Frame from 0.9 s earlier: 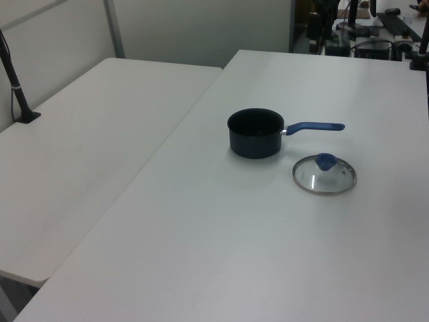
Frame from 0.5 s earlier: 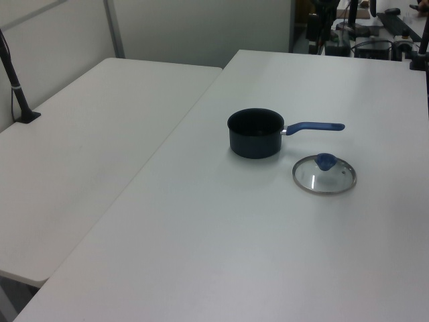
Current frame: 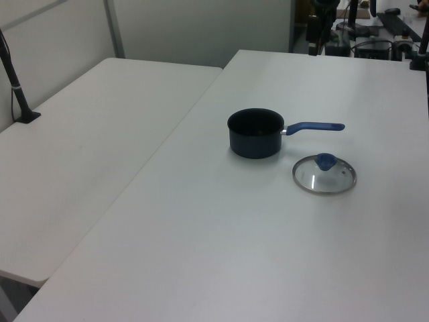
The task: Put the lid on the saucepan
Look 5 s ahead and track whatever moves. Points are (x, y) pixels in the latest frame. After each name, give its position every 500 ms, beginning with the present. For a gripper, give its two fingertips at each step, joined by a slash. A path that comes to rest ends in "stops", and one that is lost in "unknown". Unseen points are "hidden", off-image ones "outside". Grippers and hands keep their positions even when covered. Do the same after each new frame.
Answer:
glass lid with blue knob: (324, 173) (324, 173) (324, 173) (324, 173) (324, 173) (324, 173) (325, 174) (323, 167) (296, 119) (272, 103) (256, 118)
gripper: (325, 42)/(313, 55) (334, 50)/(334, 64) (349, 94)/(352, 112) (338, 139)/(331, 157) (331, 153)/(321, 171) (329, 158)/(320, 173) (328, 161)/(321, 173) (327, 153)/(322, 167) (303, 95)/(294, 105) (275, 87)/(263, 95) (262, 107)/(249, 115)

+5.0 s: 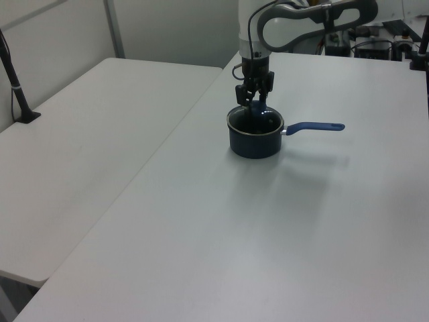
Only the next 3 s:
gripper: (262, 107)/(248, 115) (260, 109)/(247, 116) (263, 110)/(245, 121) (275, 83)/(255, 94) (319, 42)/(298, 51) (339, 33)/(327, 44) unknown

